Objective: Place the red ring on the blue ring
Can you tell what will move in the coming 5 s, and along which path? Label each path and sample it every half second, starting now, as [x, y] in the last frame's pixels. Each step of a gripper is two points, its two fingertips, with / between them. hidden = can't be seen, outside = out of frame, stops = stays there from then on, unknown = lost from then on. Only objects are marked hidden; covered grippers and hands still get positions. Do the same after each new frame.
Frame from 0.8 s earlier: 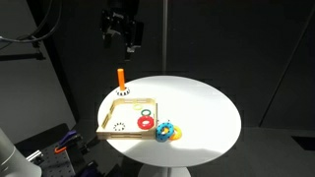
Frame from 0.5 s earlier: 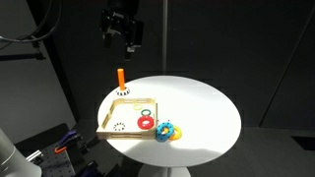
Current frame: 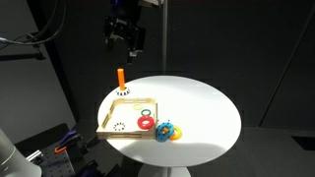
gripper: [127, 64]/[110, 54] [137, 74]/[121, 66] [141, 85]/[127, 78] [139, 92]/[127, 86] [142, 93]/[129, 87] [147, 103]/[136, 98] [145, 111]/[135, 107] [145, 119]/[134, 113] [144, 121]/[135, 115] [143, 123]/[136, 119] [145, 119]/[141, 117]

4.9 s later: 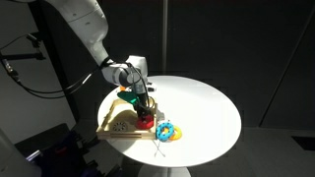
red ring: [145, 122] [151, 112] [159, 109] [167, 116] [170, 122] [167, 124] stops
dark green ring: hidden hidden [148, 113] [148, 113] [147, 112] [146, 112] [142, 110] stops
lime green ring: hidden hidden [140, 107] [140, 107] [140, 107] [138, 106] [134, 105] stops
gripper: [143, 121]/[140, 119] [147, 112]/[144, 109] [157, 106]/[153, 104] [167, 115]/[163, 113] [168, 123]/[164, 121] [166, 124]/[159, 120] [164, 122]/[154, 117] [163, 118]/[152, 113] [154, 108]/[142, 102] [149, 95]/[136, 91] [146, 79]/[133, 76]

